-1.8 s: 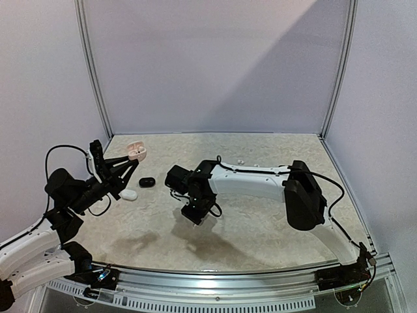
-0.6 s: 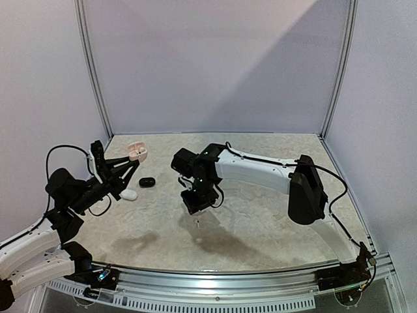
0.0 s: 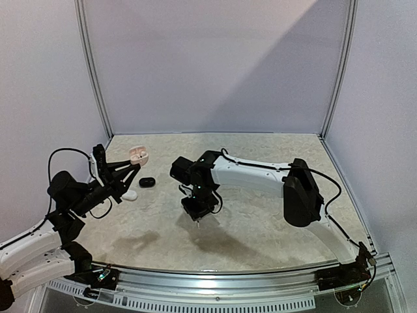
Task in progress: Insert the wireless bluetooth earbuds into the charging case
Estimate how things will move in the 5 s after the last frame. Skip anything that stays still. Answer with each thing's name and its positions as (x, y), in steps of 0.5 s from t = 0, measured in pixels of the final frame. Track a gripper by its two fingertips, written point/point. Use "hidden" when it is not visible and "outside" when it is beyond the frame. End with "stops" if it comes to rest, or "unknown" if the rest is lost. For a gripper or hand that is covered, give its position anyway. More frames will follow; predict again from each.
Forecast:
pale stemmed earbud: (197, 223) (197, 223) (198, 224) (198, 225) hidden hidden (195, 231) hidden (202, 231) stops
robot's right gripper: (193, 220)/(200, 217) (192, 222)/(198, 220) (195, 224)/(200, 221) (197, 223)/(200, 220) (192, 236)/(195, 229) (191, 234)/(197, 226) (195, 229)/(201, 224) (198, 233)/(205, 227) (200, 233)/(207, 225) (194, 233)/(199, 227) (197, 229)/(199, 226)

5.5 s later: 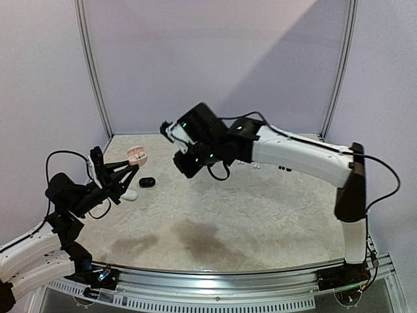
pink charging case: (137, 156) (135, 154) (134, 154) (134, 154) (134, 154) (135, 156) (147, 172) (149, 177) stops
pale stemmed earbud: hidden (154, 118) hidden hidden hidden hidden (143, 175) hidden hidden hidden hidden
robot's left gripper: (134, 162)/(137, 165) (133, 158)/(135, 162) (133, 158)/(135, 162) (133, 158)/(136, 162) (133, 158)/(136, 162) (134, 160)/(137, 164) (142, 174)/(145, 180) (144, 176)/(147, 182) stops
robot's right gripper: (176, 165)/(178, 163) (125, 133)/(128, 129) (122, 146)/(124, 142) (127, 153)/(129, 149) (124, 159)/(129, 148) (123, 165)/(129, 149) (130, 121)/(137, 111) (148, 169)/(153, 160) (157, 184)/(163, 160) (151, 184)/(153, 169) (149, 182)/(150, 175)

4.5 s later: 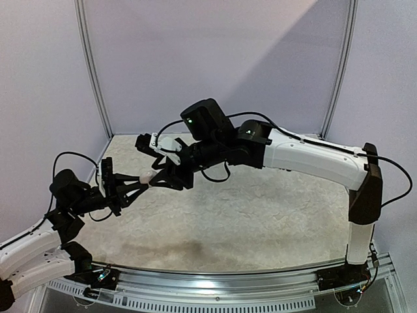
pink charging case: (148, 177) (148, 178) (198, 174) (215, 207) stops
black charging case: (147, 182) (147, 182) (147, 182) (147, 182) (147, 182) (147, 182) (147, 182) (147, 182) (147, 182) (151, 162) (167, 162)
robot's left gripper: (146, 179)/(147, 184) (145, 178)/(147, 184) (127, 155)/(145, 174) (128, 158)/(147, 175) (133, 162)/(151, 178) (136, 165)/(141, 187) (137, 171)/(135, 186) (144, 176)/(142, 186) (146, 182)/(144, 189) (146, 155)/(144, 166) (176, 150)/(174, 163)
robot's right gripper: (151, 184)/(153, 169) (149, 182)/(150, 175) (196, 175)/(200, 174) (213, 206)/(217, 206) (213, 196)/(229, 191) (215, 164)/(233, 151) (214, 163)/(231, 151) (212, 165)/(230, 154) (212, 165)/(230, 154) (220, 137)/(234, 138) (181, 144)/(194, 145)

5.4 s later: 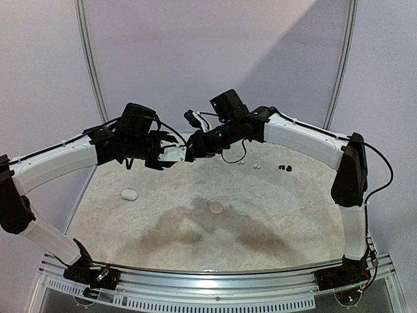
black charging case: (175, 158) (194, 160) (201, 160) (196, 159) (191, 157) (190, 156) (190, 157) (191, 158) (192, 161) stops
robot's left gripper: (180, 146)/(178, 160) (169, 138)/(173, 167) (176, 156)/(178, 172) (182, 153)/(183, 166) (186, 159)/(186, 166) (187, 160)/(187, 168) (188, 159)/(188, 166) (188, 160)/(189, 166) (188, 165)/(189, 172) stops
robot's right gripper: (181, 156)/(186, 156) (193, 165)/(196, 163) (202, 154)/(203, 149) (193, 160)/(193, 154) (193, 162)/(193, 156) (194, 163)/(194, 157) (194, 163)/(194, 158) (194, 166)/(195, 151) (192, 165)/(195, 151) (192, 161)/(196, 148) (200, 134)/(204, 124)

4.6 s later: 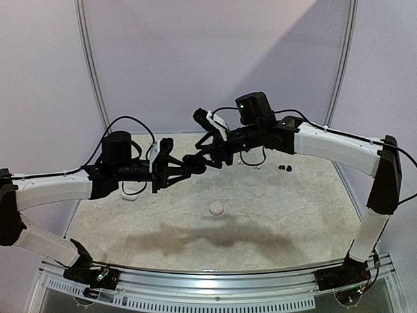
black earbud: (289, 168) (289, 168) (289, 168) (289, 168) (288, 168) (288, 168) (286, 168) (286, 168) (285, 170) (274, 182) (268, 188)
robot's right gripper: (193, 159)/(197, 147) (208, 128)/(213, 119) (290, 139)/(295, 138) (295, 162)/(300, 163) (291, 168)/(295, 169) (289, 168)/(292, 169) (288, 167)/(288, 167) (288, 168)/(288, 168) (287, 170)/(287, 170) (277, 182)/(277, 182) (270, 189)/(271, 188)

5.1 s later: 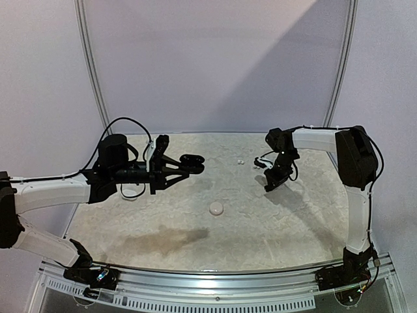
black earbud: (267, 188) (263, 189) (258, 180) (254, 168) (248, 157) (227, 160) (206, 162) (202, 168) hidden hidden hidden
robot's right gripper: (269, 189)/(271, 188) (265, 190)/(267, 189) (258, 189)/(260, 189) (257, 189)/(258, 188) (249, 149)/(249, 149) (214, 157)/(214, 156) (207, 164)/(207, 163) (206, 170)/(206, 169) (203, 171)/(203, 170) (204, 172)/(203, 171) (204, 176)/(203, 168)

